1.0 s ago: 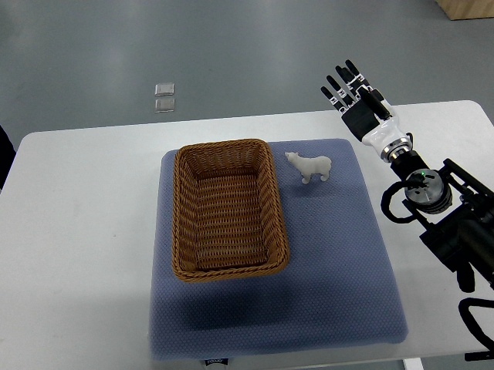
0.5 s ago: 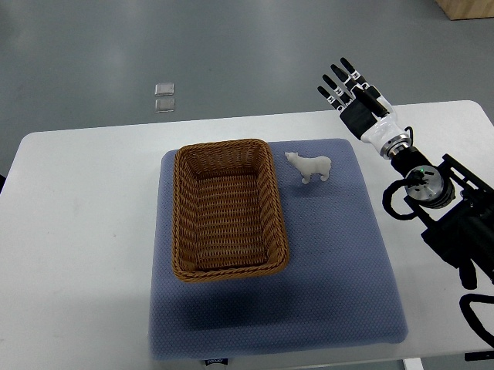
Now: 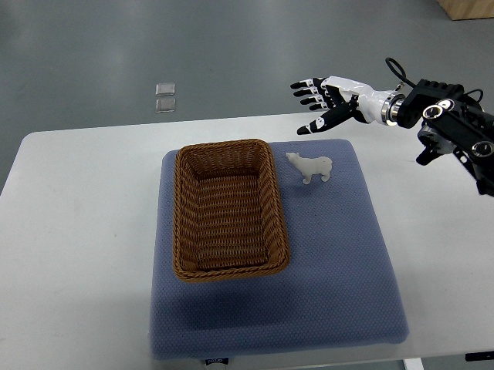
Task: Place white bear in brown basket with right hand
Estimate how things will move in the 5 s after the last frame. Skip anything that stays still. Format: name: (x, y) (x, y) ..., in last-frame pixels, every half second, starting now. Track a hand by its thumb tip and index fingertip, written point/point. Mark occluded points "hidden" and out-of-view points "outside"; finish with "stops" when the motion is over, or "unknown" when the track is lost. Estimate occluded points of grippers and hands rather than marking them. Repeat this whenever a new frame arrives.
white toy bear: (310, 167) (310, 167) (310, 167) (312, 166) (311, 136) (291, 83) (213, 137) (202, 179) (214, 189) (223, 196) (224, 195)
black and white robot hand: (299, 132)/(292, 86) (314, 161)/(293, 121) (308, 176)/(296, 143) (307, 180)/(300, 152) (306, 150)/(300, 123) (290, 100)/(282, 67) (215, 155)/(203, 123) (203, 194)/(191, 164) (216, 204)/(199, 172) (223, 201)/(200, 165) (221, 144)/(200, 95)

